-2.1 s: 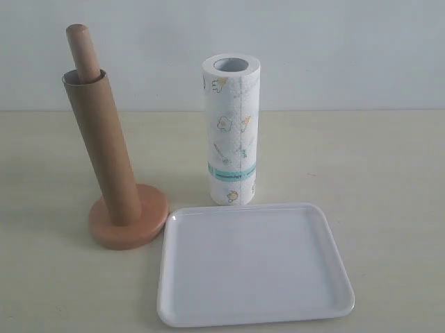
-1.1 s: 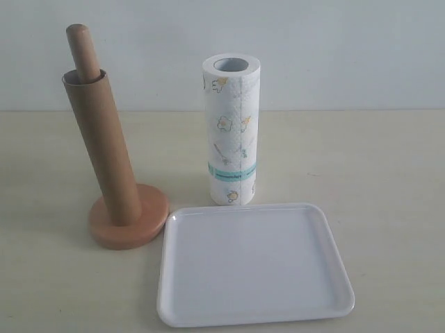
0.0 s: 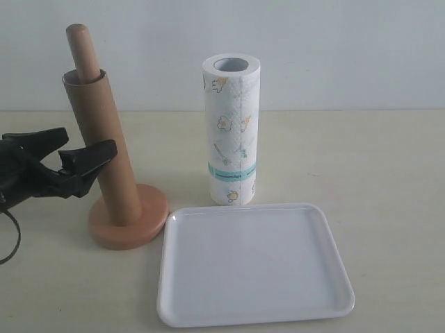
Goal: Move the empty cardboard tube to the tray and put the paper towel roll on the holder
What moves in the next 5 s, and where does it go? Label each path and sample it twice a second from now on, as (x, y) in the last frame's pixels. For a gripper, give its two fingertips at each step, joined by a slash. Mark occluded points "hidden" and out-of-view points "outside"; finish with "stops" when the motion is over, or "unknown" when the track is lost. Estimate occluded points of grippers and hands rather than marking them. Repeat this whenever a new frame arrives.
brown cardboard tube: (104, 147) (104, 147) (104, 147) (104, 147) (104, 147) (102, 143) (80, 105) (53, 58) (26, 11) (32, 11) (110, 24)
left gripper: (115, 147)/(66, 135) (122, 144)/(74, 128) (124, 139)/(77, 122) (136, 137)/(89, 118) (141, 156)/(96, 137) (132, 148)/(100, 138) outside outside outside outside outside

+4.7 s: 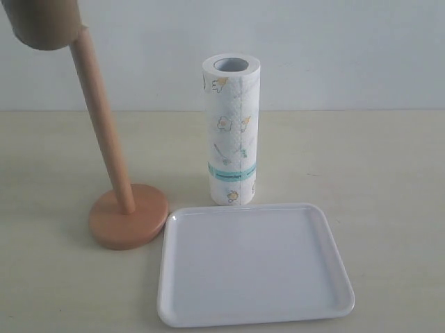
brown cardboard tube: (42, 14) (155, 31) (216, 91) (277, 151) (273, 209) (269, 223) (263, 236) (260, 246) (261, 249) (265, 251) (265, 243)
left gripper: outside outside outside (300, 190)/(284, 148) (284, 233)/(274, 192) (280, 246)/(273, 206) (275, 256)/(272, 218) (269, 265)/(269, 228) (269, 268)/(269, 231) (269, 269)/(270, 233) (270, 269)/(270, 216)

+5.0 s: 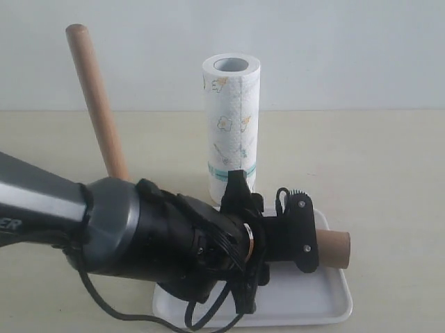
brown cardboard tube: (265, 241) (264, 236) (264, 231) stops
left gripper: (270, 269)/(270, 212) (266, 234)/(259, 176) (263, 199)/(249, 141) (184, 183)/(173, 139) outside outside outside outside outside outside outside

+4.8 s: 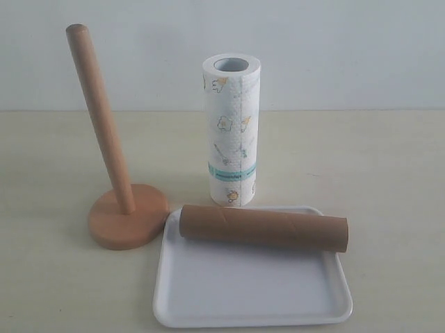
right gripper: outside outside outside outside outside outside (282, 159)/(291, 142) (239, 161)/(281, 143) (216, 159)/(266, 134) (207, 146)/(252, 124) (208, 140)/(246, 123)

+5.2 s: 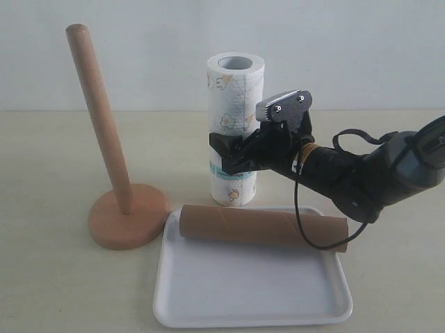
printed white paper towel roll: (234, 129) (229, 71) hidden hidden (74, 15) (77, 51) (80, 87) (98, 122) (106, 140) (106, 147) (106, 153)
wooden paper towel holder: (115, 156) (115, 156) (115, 156) (115, 156) (113, 156) (105, 157) (98, 159) (105, 163) (110, 165) stops
right gripper: (211, 139)/(243, 124) (203, 87)/(238, 74) outside outside outside outside (49, 108)/(82, 93) (68, 137)/(98, 119) (71, 131)/(104, 115) (62, 98)/(99, 86) (50, 46)/(92, 39)

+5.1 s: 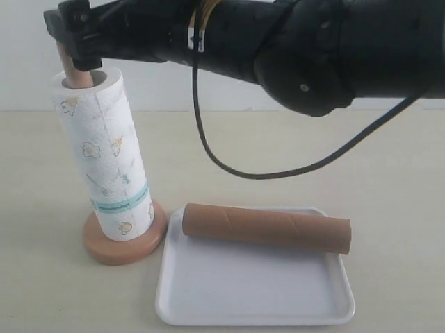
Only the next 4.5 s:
right gripper: (46, 21)/(89, 15) (78, 3)/(115, 0) outside (293, 110)/(307, 101) (290, 143)/(303, 132) (286, 165)/(298, 153) (284, 166)/(296, 154) (312, 166)/(322, 153) (359, 165)/(366, 151) (405, 163)/(410, 148)

